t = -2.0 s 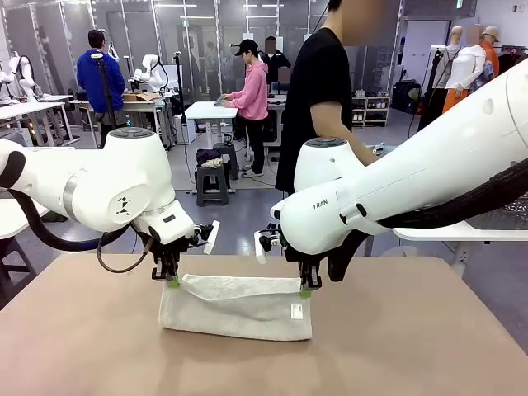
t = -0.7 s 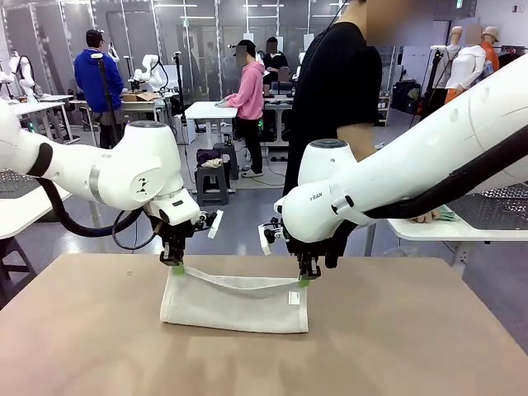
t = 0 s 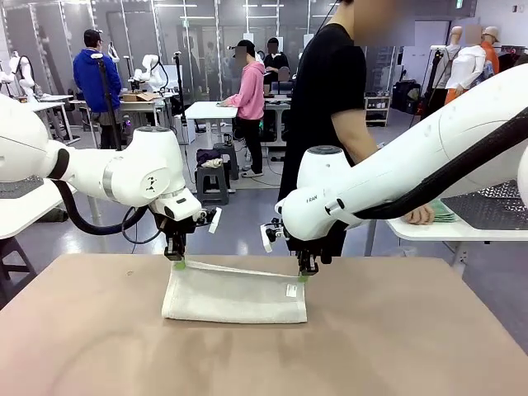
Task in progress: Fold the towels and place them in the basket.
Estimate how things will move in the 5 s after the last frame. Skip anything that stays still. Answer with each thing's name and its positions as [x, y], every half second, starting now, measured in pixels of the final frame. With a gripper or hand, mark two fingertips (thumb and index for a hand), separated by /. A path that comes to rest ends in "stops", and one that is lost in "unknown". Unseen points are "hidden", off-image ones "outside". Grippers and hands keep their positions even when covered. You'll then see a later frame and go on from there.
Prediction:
hand on the left: [432, 213]/[428, 223] outside outside outside [358, 214]/[351, 222] [355, 220]/[349, 230] outside outside outside outside [388, 172]/[390, 181]
hand on the right: outside outside outside outside [367, 139]/[370, 147] outside outside outside outside [370, 130]/[377, 132] [371, 137]/[379, 136]
robot's left gripper: [180, 265]/[181, 264] [181, 263]/[181, 262] [183, 264]/[184, 259] [178, 262]/[182, 248] [182, 240]/[185, 226] [152, 218]/[157, 206] [123, 221]/[129, 209] [111, 227]/[119, 216] stops
robot's right gripper: [303, 278]/[303, 280] [303, 274]/[303, 277] [301, 271]/[303, 279] [299, 258]/[304, 279] [302, 235]/[301, 257] [322, 202]/[300, 222] [351, 226]/[320, 238] [350, 229]/[318, 240] [351, 233]/[317, 239] [355, 258]/[319, 254] [336, 291]/[302, 287]

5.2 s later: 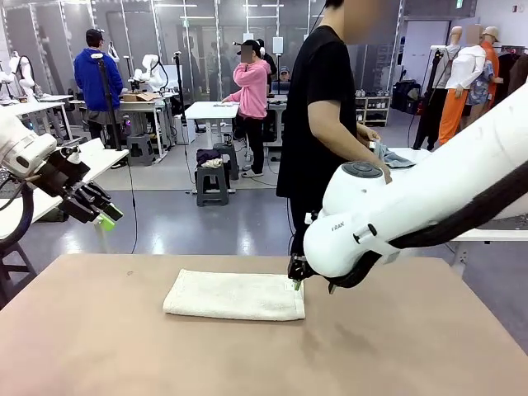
white towel: [236, 295] [236, 295] [236, 295] [236, 295] [236, 295] [236, 295] [236, 295] [236, 295] [237, 295] [242, 295] [261, 292]
light blue towel: [392, 157] [385, 156] [401, 151] [414, 135] [395, 162] hidden hidden [388, 175] [388, 175] [387, 174] [384, 168]
hand on the left: [388, 172]/[390, 181] [383, 171]/[384, 179] [436, 125]/[445, 131] [431, 122]/[438, 127] [390, 167]/[396, 174] [383, 176]/[388, 183] [387, 174]/[393, 181] outside outside outside [393, 169]/[396, 178]
hand on the right: [371, 141]/[380, 139] [373, 139]/[381, 136] [404, 123]/[412, 120] [402, 120]/[409, 115] [378, 151]/[386, 151] outside outside outside outside outside outside
robot's right gripper: [330, 292]/[298, 287] [322, 290]/[292, 286] [324, 290]/[293, 285] [316, 295]/[285, 291] [311, 295]/[281, 292] [308, 297]/[283, 293] [307, 298]/[288, 295] [306, 297]/[289, 295] [298, 296]/[293, 295] [298, 295]/[296, 295] [318, 284]/[316, 284]

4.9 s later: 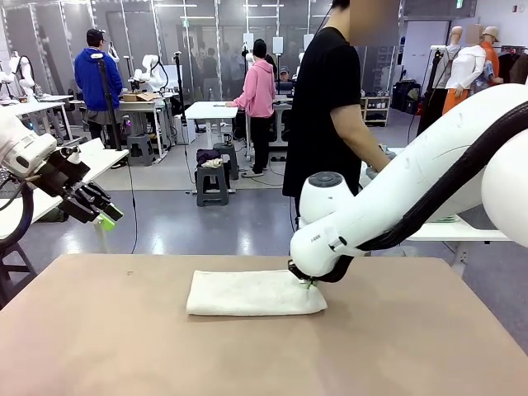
white towel: [255, 293] [285, 290] [285, 289] [271, 290] [258, 291] [253, 290] [251, 290] stops
light blue towel: [383, 169] [387, 164] [389, 162] hidden hidden hidden hidden hidden hidden hidden [428, 199]
hand on the left: [394, 168]/[398, 177] [389, 172]/[392, 181] outside outside outside outside outside outside outside outside [442, 199]/[449, 207]
hand on the right: outside [371, 158]/[383, 159] [376, 148]/[390, 145] outside outside outside outside outside outside outside outside
robot's right gripper: [312, 287]/[310, 287] [340, 280]/[338, 279] [340, 270]/[338, 270] [304, 263]/[302, 263] [264, 272]/[262, 272] [245, 267]/[244, 267] [235, 272]/[233, 271] [237, 274]/[225, 269] [252, 266]/[233, 261] [303, 250]/[272, 247] [316, 248]/[284, 247]

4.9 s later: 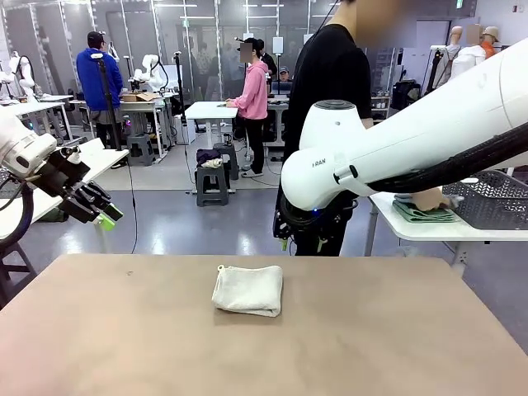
white towel: [248, 290] [248, 290] [248, 290] [248, 290] [248, 290] [248, 290] [248, 290] [248, 290] [248, 290] [249, 291] [260, 288]
hand on the left: [444, 197]/[451, 205] [437, 204]/[438, 215] [431, 210]/[427, 222] outside outside outside outside outside [341, 196]/[338, 206] outside outside
hand on the right: outside outside outside outside outside outside outside [346, 150]/[351, 148] [373, 144]/[382, 141] [382, 145]/[389, 144] [381, 138]/[388, 136]
robot's right gripper: [316, 248]/[285, 247] [315, 249]/[283, 247] [315, 249]/[283, 247] [315, 249]/[283, 247] [302, 270]/[271, 265] [292, 296]/[262, 290] [292, 292]/[263, 285] [289, 294]/[261, 285] [280, 293]/[266, 288] [273, 291]/[272, 291] [273, 291]/[271, 290]

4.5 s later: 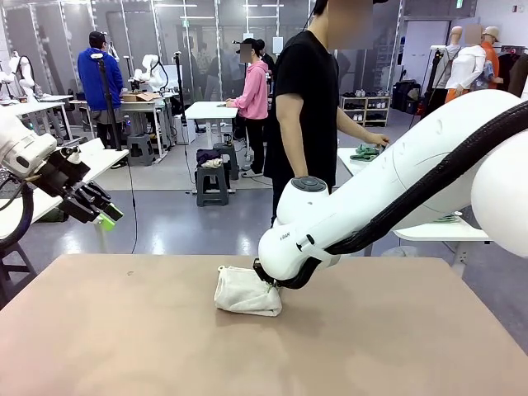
white towel: [249, 291] [260, 288] [270, 286] [297, 282] [347, 279] [397, 275] [408, 276] stops
light blue towel: [384, 154] [380, 153] [377, 152] [360, 158] [323, 176] [286, 194] [276, 205] [277, 219] [278, 236] [273, 244] [267, 258]
hand on the left: outside outside outside [280, 200]/[277, 209] [274, 189]/[271, 200] [267, 177]/[265, 191] [260, 186]/[258, 198] [256, 194]/[255, 203] [258, 197]/[255, 204] [248, 205]/[246, 211] [233, 220]/[230, 226]
hand on the right: [382, 145]/[389, 144] [381, 138]/[388, 136] [381, 131]/[387, 129] [364, 134]/[369, 132] [322, 151]/[328, 151] [281, 167]/[286, 170] [274, 178]/[279, 182] [285, 192]/[290, 197] [306, 211]/[310, 217] [310, 219]/[312, 225] [303, 224]/[307, 230]
robot's right gripper: [273, 291]/[272, 291] [273, 291]/[271, 290] [274, 291]/[272, 290] [326, 269]/[324, 269] [391, 265]/[389, 264] [422, 266]/[420, 266] [434, 271]/[422, 268] [444, 260]/[417, 255] [457, 216]/[423, 209] [480, 189]/[440, 180] [482, 191]/[442, 182]

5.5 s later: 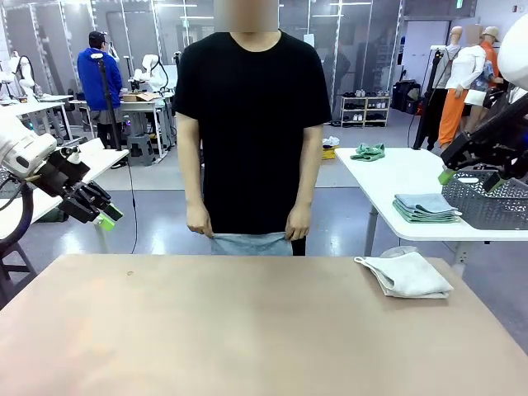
light blue towel: [251, 269] [246, 270] [250, 211] [248, 238] [239, 341] [238, 331] stops
hand on the left: [210, 230]/[210, 238] [203, 229]/[205, 237] [190, 160]/[196, 168] [178, 154]/[178, 164] [184, 272]/[185, 287] [187, 265]/[188, 279] [189, 257]/[191, 271] [227, 235]/[234, 245] [269, 233]/[266, 242] [299, 224]/[295, 233] [328, 221]/[323, 231]
hand on the right: [287, 234]/[291, 240] [285, 235]/[290, 240] [305, 171]/[302, 178] [323, 167]/[317, 176] [301, 294]/[311, 302] [299, 287]/[310, 292] [298, 264]/[311, 280] [314, 239]/[322, 249] [311, 224]/[314, 229] [313, 208]/[317, 214] [319, 195]/[323, 199]
robot's left gripper: [111, 227]/[119, 217] [111, 227]/[119, 217] [111, 227]/[119, 217] [111, 227]/[119, 217] [111, 227]/[119, 217] [111, 227]/[119, 217] [111, 227]/[119, 217] [111, 227]/[119, 217] [106, 223]/[118, 208] [123, 221]/[135, 202] [135, 259]/[148, 232]
robot's right gripper: [482, 190]/[442, 181] [482, 189]/[442, 180] [482, 189]/[442, 180] [482, 189]/[442, 180] [482, 189]/[442, 180] [482, 189]/[442, 180] [482, 189]/[442, 180] [482, 189]/[442, 180] [475, 184]/[437, 177] [427, 185]/[399, 188] [385, 230]/[379, 259]

